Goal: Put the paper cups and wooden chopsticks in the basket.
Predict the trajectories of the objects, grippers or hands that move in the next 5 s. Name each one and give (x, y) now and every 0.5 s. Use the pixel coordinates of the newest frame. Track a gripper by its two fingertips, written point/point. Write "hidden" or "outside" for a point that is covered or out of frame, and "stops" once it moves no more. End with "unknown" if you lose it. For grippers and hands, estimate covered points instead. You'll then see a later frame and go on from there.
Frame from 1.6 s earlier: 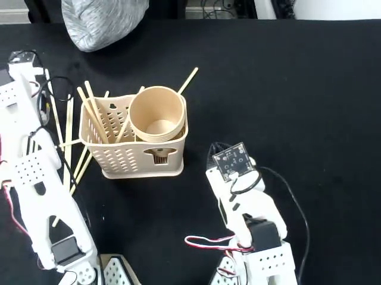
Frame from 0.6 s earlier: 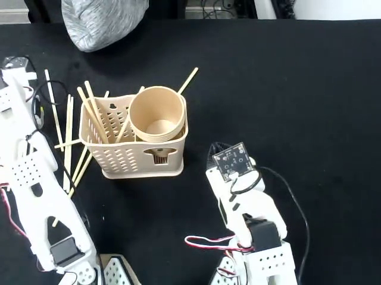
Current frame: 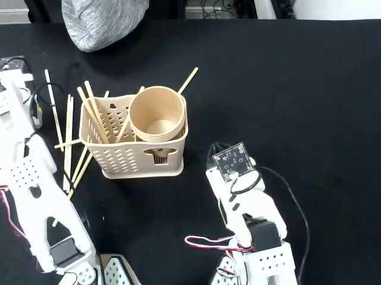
wooden chopstick: (30, 137) hidden hidden hidden hidden (21, 94) (52, 61) (74, 67) (99, 107) (97, 119) (96, 121)
wooden chopstick: (27, 137) hidden hidden hidden hidden (19, 96) (50, 64) (72, 69) (95, 117) (94, 136) (93, 140)
left gripper: (17, 119)/(36, 118) (19, 112)/(34, 111) (21, 105)/(31, 104) (23, 98)/(29, 97) (13, 83)/(20, 80) (3, 67)/(11, 63) (32, 46)/(44, 40) (63, 60)/(75, 56) (59, 85)/(85, 80) (14, 118)/(38, 113) (5, 133)/(27, 128)

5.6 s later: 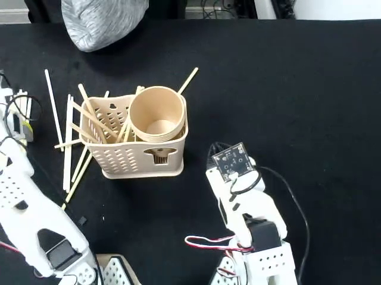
pair of wooden chopsticks: (17, 141) (14, 141) (14, 135) (13, 128) (11, 110) (7, 82) (12, 88) (18, 95) (36, 90) (60, 84) (75, 88)
wooden chopstick: (24, 142) (21, 141) (19, 136) (17, 130) (22, 122) (46, 125) stops
wooden chopstick: (20, 139) (17, 138) (13, 130) (9, 121) (11, 114) (29, 131) stops
left gripper: (6, 134)/(28, 130) (7, 129)/(25, 126) (11, 123)/(23, 120) (14, 115)/(21, 112) (11, 99)/(17, 96) (10, 83)/(18, 80) (7, 85)/(17, 80) (5, 86)/(16, 81) (21, 82)/(34, 75) (51, 82)/(65, 76) (58, 88)/(72, 83)

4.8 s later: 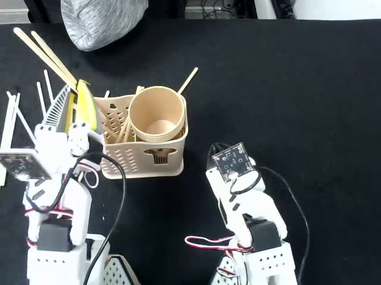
pair of wooden chopsticks: (70, 82) (81, 96) (93, 111) (99, 119) stops
wooden chopstick: (46, 125) (46, 125) (46, 125) (45, 124) (40, 123) (36, 122) (33, 123) (33, 127) (33, 130) stops
wooden chopstick: (29, 131) (29, 131) (29, 131) (29, 131) (28, 131) (28, 131) (27, 133) (26, 139) (25, 143) (23, 145) (23, 145)
left gripper: (68, 84)/(81, 80) (43, 93)/(58, 88) (18, 102)/(35, 96) (5, 109)/(23, 103) (9, 115)/(28, 110) (13, 121)/(33, 117) (16, 126)/(35, 122) (19, 128)/(34, 125) (19, 127)/(31, 125) (16, 121)/(26, 119) (8, 130)/(22, 127)

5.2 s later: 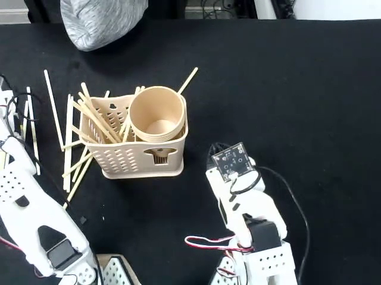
left gripper: (5, 137)/(20, 133) (2, 137)/(16, 133) (1, 137)/(14, 133) (4, 135)/(15, 131) (7, 131)/(16, 127) (8, 121)/(17, 118) outside outside outside outside outside

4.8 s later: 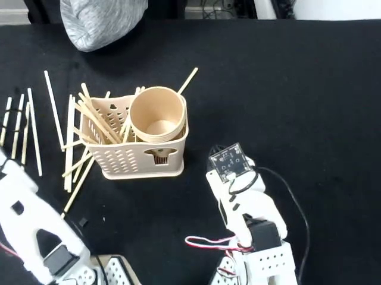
wooden chopstick: (2, 141) (1, 141) (1, 141) (3, 143) (6, 144) (8, 145) (9, 145) (8, 145) (8, 145) (8, 144) (11, 141)

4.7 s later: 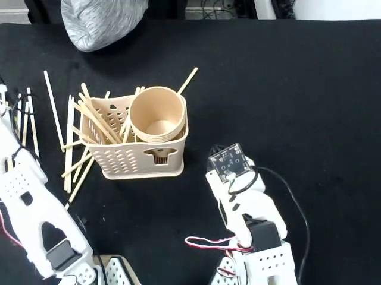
wooden chopstick: (18, 140) (18, 140) (19, 137) (18, 134) (18, 134) (15, 128) (20, 99) (35, 65) (36, 51) (48, 59) (60, 67)
wooden chopstick: (9, 142) (13, 140) (17, 135) (15, 134) (15, 133) (11, 128) (11, 102) (23, 71) (31, 54) (44, 62) (56, 70)
left gripper: (0, 129)/(15, 125) (5, 126)/(22, 123) (10, 124)/(22, 121) (14, 122)/(21, 120) (14, 122)/(21, 120) (11, 113)/(18, 110) (6, 69)/(14, 65) (10, 28)/(19, 23) (14, 15)/(26, 9) (28, 29)/(40, 23) (41, 44)/(54, 38)

